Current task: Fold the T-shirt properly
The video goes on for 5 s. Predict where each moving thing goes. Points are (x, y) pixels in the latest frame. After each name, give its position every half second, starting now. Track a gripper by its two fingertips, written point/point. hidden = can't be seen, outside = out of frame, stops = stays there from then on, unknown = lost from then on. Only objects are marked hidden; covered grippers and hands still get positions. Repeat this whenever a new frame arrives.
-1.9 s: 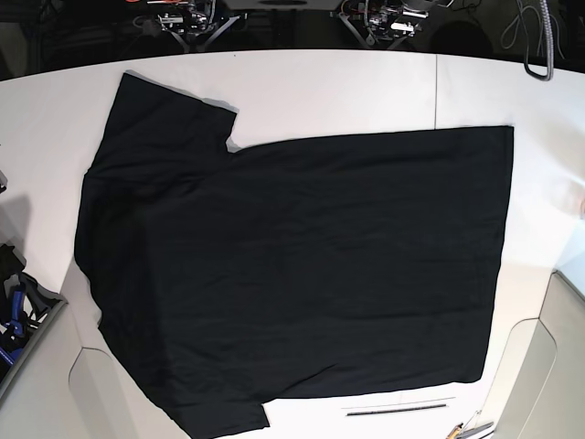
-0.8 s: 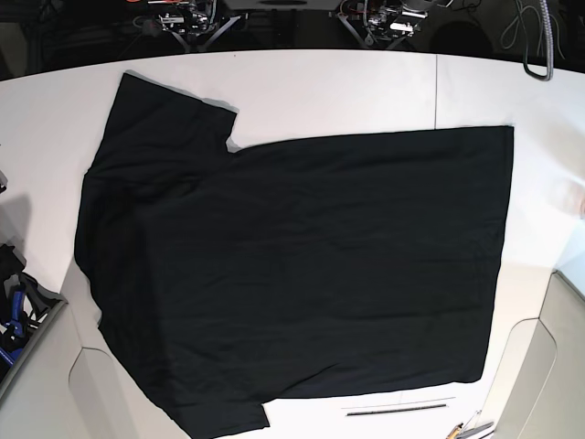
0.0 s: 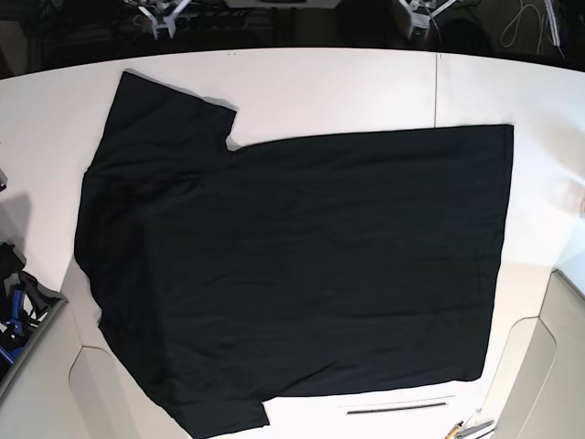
black T-shirt: (279, 259) (279, 256) (279, 254) (279, 254) (279, 254) (279, 256) (279, 256) (279, 256) (279, 256) (285, 249) (290, 239)
robot's left gripper: outside outside (481, 1)/(480, 1) (501, 85)/(500, 85) (502, 98)/(491, 96) (502, 97)/(491, 95) (503, 98)/(489, 96) (524, 130)/(508, 135) (518, 135)/(506, 142) (495, 133)/(494, 133) (533, 121)/(532, 121)
robot's right gripper: outside outside outside (97, 76)/(97, 76) (104, 158)/(88, 149) (67, 192)/(53, 181) (108, 195)/(105, 193) (107, 193)/(106, 193) (108, 193)/(107, 193) (110, 191)/(109, 191) (83, 157)/(82, 157)

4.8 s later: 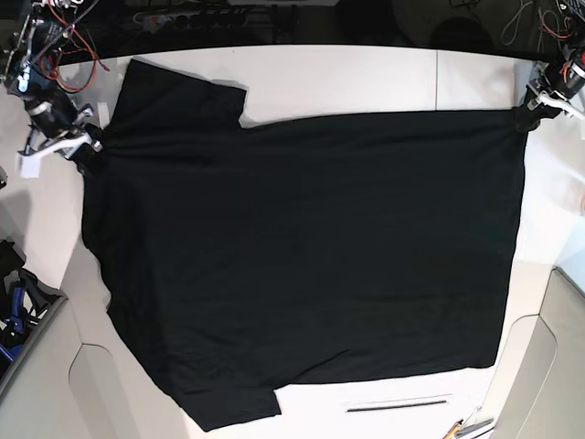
black T-shirt: (290, 244) (291, 232) (291, 221) (291, 216) (290, 218) stops
robot's left gripper: (521, 129)/(520, 130) (541, 99)/(540, 100) (563, 119)/(562, 119) (543, 172)/(542, 173) (543, 175)/(540, 175) (544, 176)/(532, 178) (535, 173)/(524, 174) (535, 173)/(524, 174) (524, 168)/(513, 170) stops
robot's right gripper: (95, 178)/(94, 178) (85, 105)/(84, 105) (86, 113)/(85, 113) (124, 188)/(123, 188) (125, 201)/(119, 201) (102, 190)/(80, 189) (139, 96)/(119, 94) (132, 104)/(113, 100) (157, 115)/(140, 111) (162, 123)/(162, 123) (200, 192)/(200, 192)

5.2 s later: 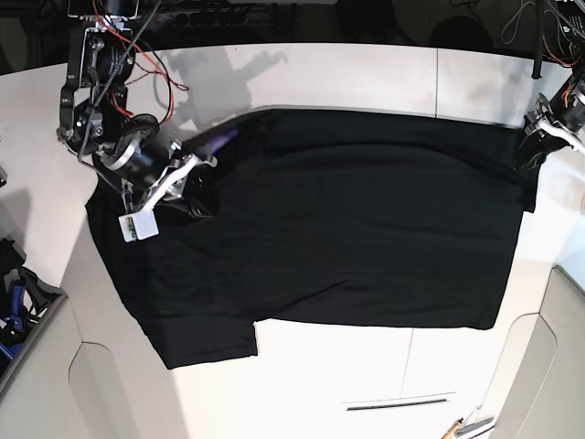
black T-shirt: (292, 222) (292, 222) (292, 222) (292, 220) (293, 218) (292, 195) (291, 172) (290, 166) stops
robot's left gripper: (524, 168)/(513, 170) (524, 168)/(513, 169) (527, 171)/(516, 172) (500, 172)/(499, 172) (499, 144)/(499, 144) (497, 119)/(497, 119) (501, 95)/(500, 95) (503, 99)/(498, 98) (526, 125)/(515, 123) (528, 131)/(515, 129) (533, 158)/(519, 156)
robot's right gripper: (212, 215)/(211, 215) (197, 255)/(196, 255) (181, 248)/(154, 251) (134, 194)/(134, 194) (112, 138)/(112, 138) (111, 100)/(110, 100) (77, 71)/(77, 71) (79, 103)/(79, 103) (41, 248)/(17, 246) (112, 256)/(94, 252) (138, 254)/(137, 254)

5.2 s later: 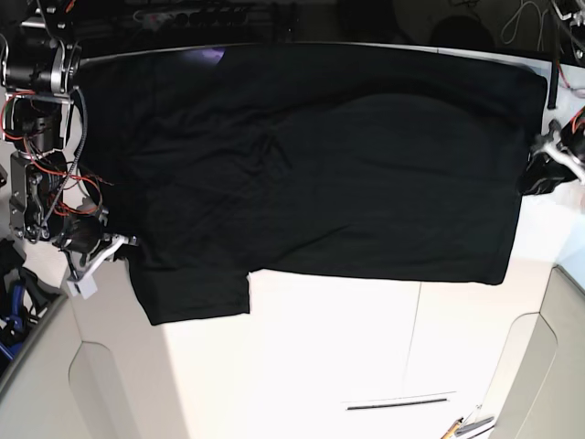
black T-shirt: (290, 166) (290, 166) (290, 166) (291, 167) (298, 170) (304, 154) (300, 130) (300, 126) (300, 126) (302, 125) (307, 123)
robot's left gripper: (531, 192)/(517, 190) (507, 274)/(485, 275) (512, 287)/(493, 295) (499, 279)/(480, 287) (508, 307)/(506, 308) (525, 254)/(523, 255) (529, 212)/(528, 212) (531, 210)/(521, 215) stops
robot's right gripper: (137, 255)/(136, 254) (138, 255)/(137, 255) (139, 255)/(138, 254) (139, 255)/(138, 254) (131, 264)/(129, 264) (102, 242)/(101, 242) (99, 167)/(98, 167) (109, 147)/(93, 148) (84, 220)/(66, 222) (139, 208)/(120, 207) (144, 220)/(143, 220)

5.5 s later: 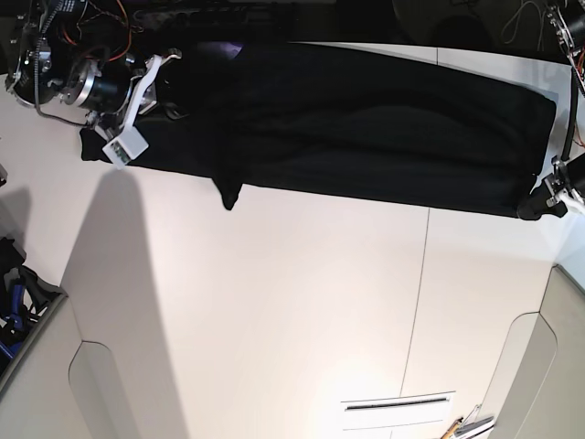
black T-shirt: (311, 122) (311, 122) (311, 122) (312, 122) (312, 122) (312, 122) (309, 121) (292, 118) (270, 116) (254, 115) (252, 115)
robot's left gripper: (530, 214)/(521, 219) (530, 217)/(521, 222) (529, 210)/(521, 216) (560, 178)/(550, 185) (537, 173)/(526, 183) (523, 174)/(513, 184) (516, 183)/(515, 184) (478, 171)/(477, 171) (400, 159)/(399, 158) (310, 153)/(308, 152) (307, 163)/(293, 154)
robot's right gripper: (186, 117)/(185, 118) (205, 93)/(185, 107) (188, 128)/(164, 145) (175, 144)/(154, 153) (176, 144)/(155, 152) (176, 144)/(155, 152) (176, 143)/(155, 151) (149, 170)/(127, 180) (52, 177)/(30, 178) (38, 179)/(16, 179) (41, 181)/(19, 181)

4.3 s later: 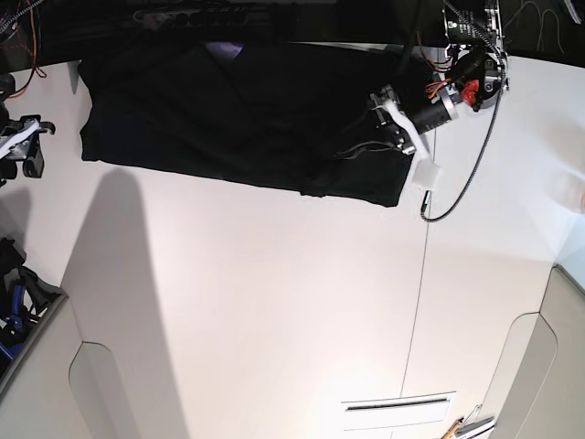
robot's left gripper: (335, 152)/(333, 152) (307, 157)/(297, 150) (344, 177)/(330, 168) (401, 131)/(400, 131) (337, 105)/(337, 104) (316, 116)/(315, 115) (346, 128)/(345, 127) (267, 71)/(266, 71) (285, 106)/(284, 105) (298, 117)/(297, 117) (298, 118)/(297, 117)
robot's right gripper: (38, 179)/(16, 179) (40, 180)/(18, 181) (41, 181)/(19, 181) (41, 181)/(19, 181) (41, 181)/(19, 181) (41, 181)/(19, 181) (41, 181)/(19, 181) (41, 181)/(19, 181) (41, 177)/(8, 176) (79, 142)/(58, 136) (99, 130)/(85, 120)

